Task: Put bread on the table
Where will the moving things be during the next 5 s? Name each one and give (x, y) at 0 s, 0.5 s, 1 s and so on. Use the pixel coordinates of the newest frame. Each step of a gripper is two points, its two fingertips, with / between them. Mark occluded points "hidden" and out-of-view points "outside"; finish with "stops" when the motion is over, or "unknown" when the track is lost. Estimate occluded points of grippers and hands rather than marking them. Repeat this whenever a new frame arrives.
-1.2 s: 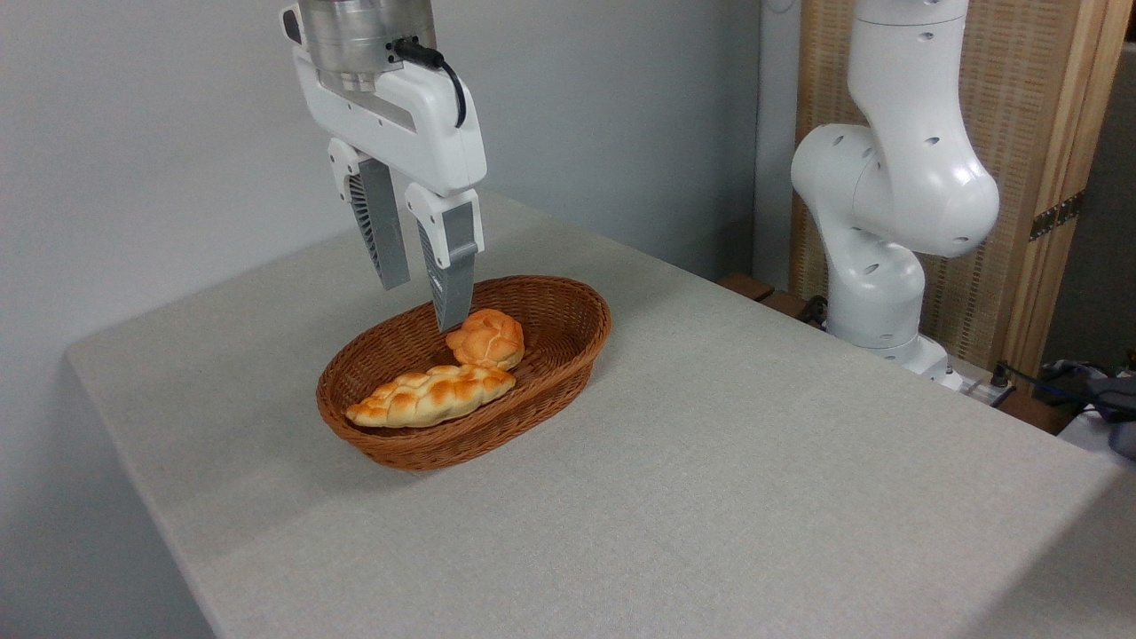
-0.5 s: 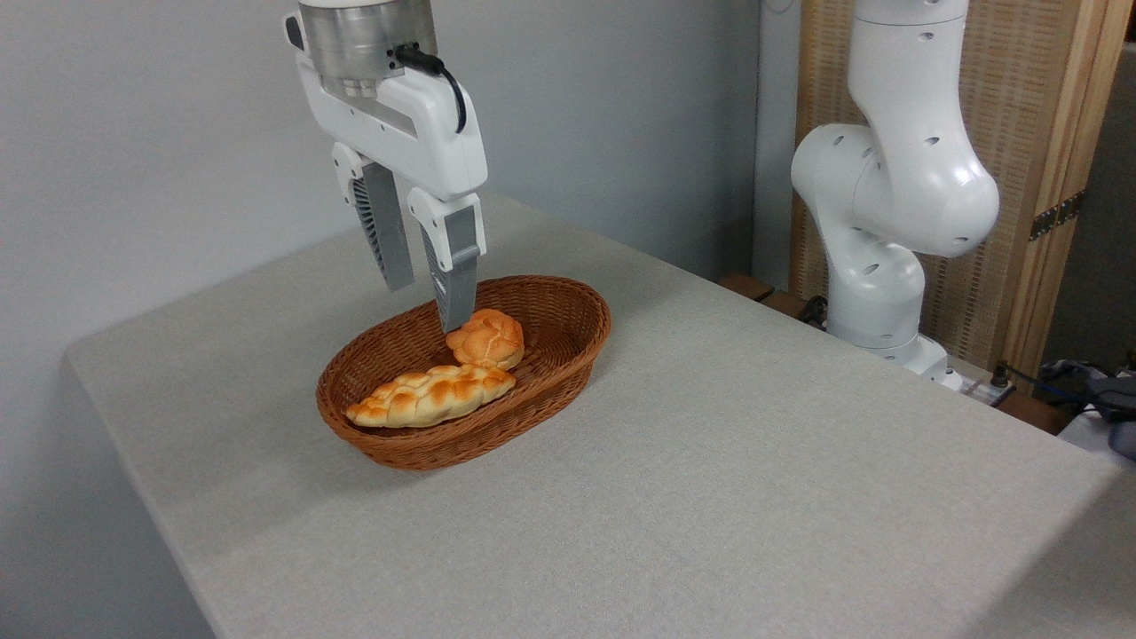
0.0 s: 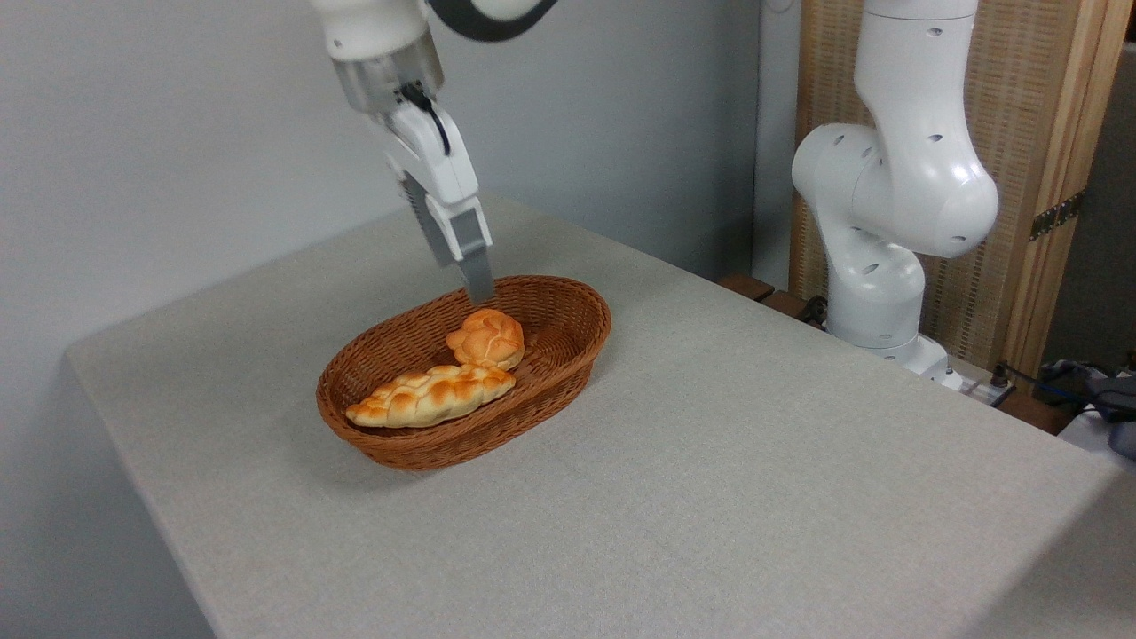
round orange bread roll: (485, 341) (485, 341) (485, 341) (485, 343) (485, 342) (487, 348) (493, 385) (498, 422) (502, 461) (505, 501) (509, 541)
robot gripper: (446, 264)/(481, 304) (461, 295)/(493, 332) (474, 322)/(502, 358) (474, 332)/(501, 367) (476, 334)/(499, 364) (480, 344)/(499, 367) (485, 377)/(507, 402) (489, 410)/(515, 437) (468, 395)/(504, 425) (441, 368)/(489, 402) (414, 341)/(473, 379)

